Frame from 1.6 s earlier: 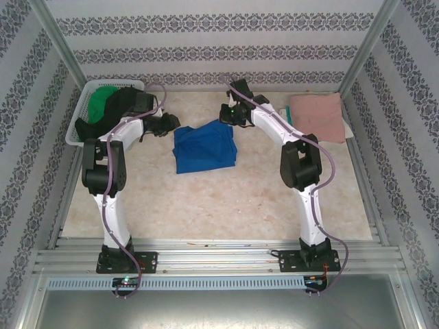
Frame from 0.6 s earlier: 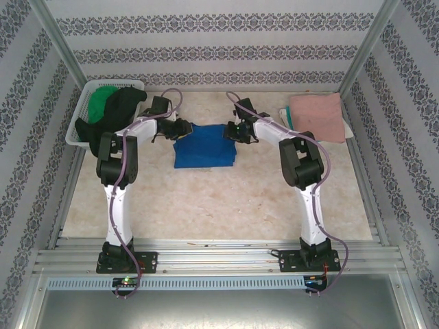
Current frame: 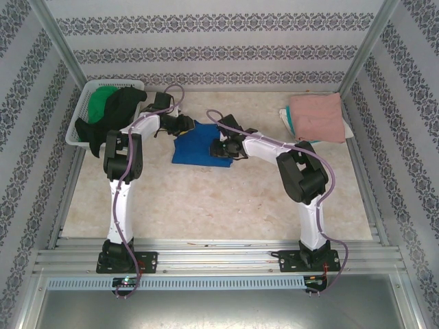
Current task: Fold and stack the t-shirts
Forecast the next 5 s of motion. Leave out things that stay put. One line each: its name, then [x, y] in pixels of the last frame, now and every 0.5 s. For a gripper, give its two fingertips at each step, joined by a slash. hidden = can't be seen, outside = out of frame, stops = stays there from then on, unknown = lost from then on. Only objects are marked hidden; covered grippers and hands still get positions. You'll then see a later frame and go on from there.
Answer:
blue t-shirt: [204, 145] [207, 146] [211, 147] [220, 153] [220, 153] [220, 153] [215, 154] [216, 154] [216, 154] [231, 153] [236, 160]
robot's left gripper: [186, 131]/[192, 128] [179, 128]/[185, 126] [167, 144]/[174, 141] [174, 150]/[181, 148] [183, 145]/[191, 143] [194, 149]/[201, 146] [193, 149]/[200, 147] [190, 150]/[197, 148] [191, 150]/[198, 148] [177, 151]/[184, 148] [183, 165]/[191, 162]
robot's right gripper: [214, 152]/[220, 153] [229, 151]/[236, 152] [208, 153]/[215, 153] [227, 156]/[237, 157] [237, 148]/[251, 150] [236, 149]/[248, 152] [226, 151]/[235, 153] [237, 151]/[247, 154] [233, 149]/[237, 150] [251, 136]/[252, 136] [253, 169]/[263, 170]

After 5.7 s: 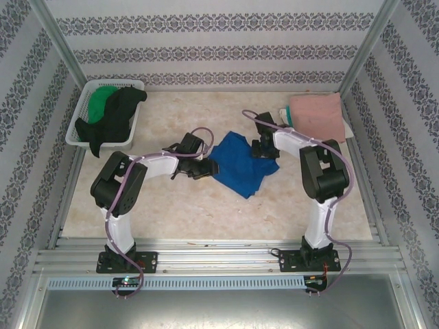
blue t-shirt: [242, 164] [239, 178] [239, 178] [233, 178] [235, 174] [266, 146] [287, 106] [302, 107] [315, 101] [322, 109] [323, 112]
robot's left gripper: [208, 174]/[216, 172] [209, 152]/[217, 150] [199, 160]/[207, 159] [200, 160]/[208, 159] [185, 159]/[194, 157] [178, 159]/[187, 157] [175, 161]/[184, 159] [172, 161]/[181, 159] stops
robot's right gripper: [256, 155]/[265, 156] [262, 179]/[276, 182] [254, 175]/[268, 180] [248, 176]/[256, 178] [253, 166]/[253, 166] [264, 136]/[264, 135] [295, 87]/[295, 87] [306, 90]/[307, 90] [324, 85]/[324, 85] [338, 99]/[339, 99] [338, 104]/[360, 110]

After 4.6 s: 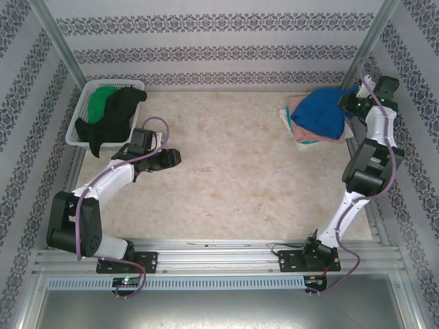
blue t-shirt: [323, 112] [323, 112] [324, 112] [328, 114] [324, 122] [321, 125] stops
robot's left gripper: [169, 161]/[179, 158] [169, 159]/[179, 156] [170, 160]/[180, 158] [170, 161]/[180, 159] [170, 161]/[180, 159] [169, 161]/[179, 159] [169, 159]/[179, 157] [170, 159]/[180, 157] [165, 157]/[179, 154] [157, 159]/[176, 155] [132, 166]/[156, 162]
robot's right gripper: [341, 102]/[344, 103] [333, 103]/[356, 109] [290, 111]/[310, 110] [303, 115]/[306, 115] [305, 120]/[307, 120] [293, 127]/[309, 121] [306, 96]/[320, 101] [293, 105]/[314, 110] [303, 116]/[321, 121] [303, 119]/[325, 127] [297, 151]/[322, 156]

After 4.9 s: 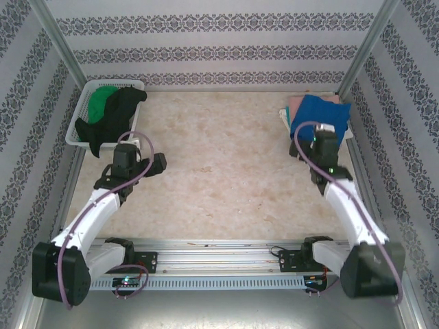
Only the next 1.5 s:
robot's left gripper: [137, 163]/[161, 158] [126, 171]/[150, 170] [128, 164]/[151, 164] [125, 152]/[149, 150]
robot's right gripper: [298, 142]/[324, 148] [289, 160]/[313, 161] [288, 152]/[312, 154] [290, 149]/[313, 151]

